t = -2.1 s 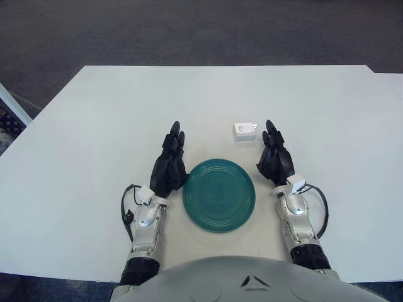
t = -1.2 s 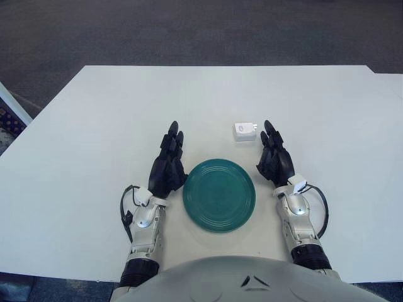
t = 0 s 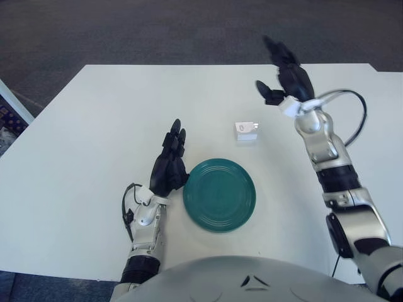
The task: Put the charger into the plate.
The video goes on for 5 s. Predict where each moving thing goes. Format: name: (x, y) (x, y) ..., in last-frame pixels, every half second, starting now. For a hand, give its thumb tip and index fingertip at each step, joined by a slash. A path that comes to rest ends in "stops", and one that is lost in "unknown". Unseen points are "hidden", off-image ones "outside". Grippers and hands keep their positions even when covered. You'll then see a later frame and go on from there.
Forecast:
left robot hand: (188, 175)/(178, 120) (185, 170)/(173, 118) (186, 165)/(171, 116) (186, 165)/(168, 115) (184, 164)/(164, 114) (184, 163)/(165, 113) (184, 163)/(165, 112) (183, 161)/(164, 115) (182, 160)/(162, 116) (180, 161)/(161, 118) (177, 159)/(158, 118)
right robot hand: (258, 82)/(265, 37) (229, 113)/(226, 77) (225, 131)/(220, 100) (230, 134)/(227, 105) (233, 140)/(230, 112) (235, 141)/(231, 114) (236, 141)/(232, 114) (238, 139)/(235, 112) (239, 140)/(238, 117) stops

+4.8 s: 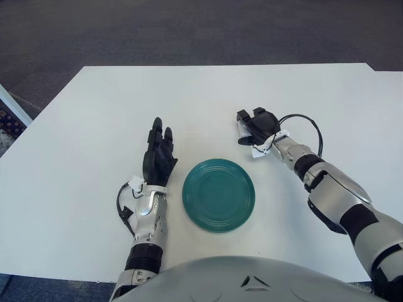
white charger: (248, 130) (247, 130) (246, 111) (235, 109) (224, 127) (212, 164) (214, 183) (215, 194) (215, 194) (214, 192) (216, 196)
left robot hand: (177, 160)/(158, 118) (176, 158)/(158, 117) (175, 157)/(157, 116) (177, 158)/(160, 116) (180, 162)/(163, 120) (175, 162)/(161, 118) (174, 160)/(161, 114) (177, 159)/(162, 115) (178, 158)/(160, 117) (179, 158)/(161, 117) (183, 162)/(166, 122)
right robot hand: (239, 142)/(238, 118) (239, 142)/(237, 119) (237, 125)/(235, 100) (230, 125)/(221, 98) (224, 146)/(206, 118) (217, 183)/(190, 154) (224, 203)/(192, 177) (226, 213)/(194, 190) (226, 212)/(195, 190) (222, 211)/(193, 188) (225, 213)/(197, 191)

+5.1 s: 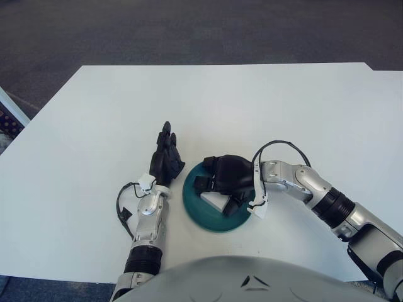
white charger: (217, 197) (218, 189) stops
green plate: (219, 195) (214, 188) stops
left robot hand: (184, 163)/(167, 123) (184, 164)/(169, 123) (183, 164)/(168, 124) (181, 165)/(167, 124) (176, 164)/(163, 123) (171, 162)/(159, 122) (172, 162)/(159, 121) (178, 165)/(161, 122) (176, 171)/(159, 127) (175, 171)/(158, 127) (174, 171)/(156, 128)
right robot hand: (226, 214)/(198, 192) (226, 217)/(187, 192) (227, 219)/(185, 190) (227, 209)/(185, 177) (228, 182)/(188, 147) (228, 155)/(190, 116) (240, 124)/(212, 84) (266, 119)/(257, 73) (269, 157)/(271, 118) (255, 158)/(260, 118) (247, 160)/(251, 120)

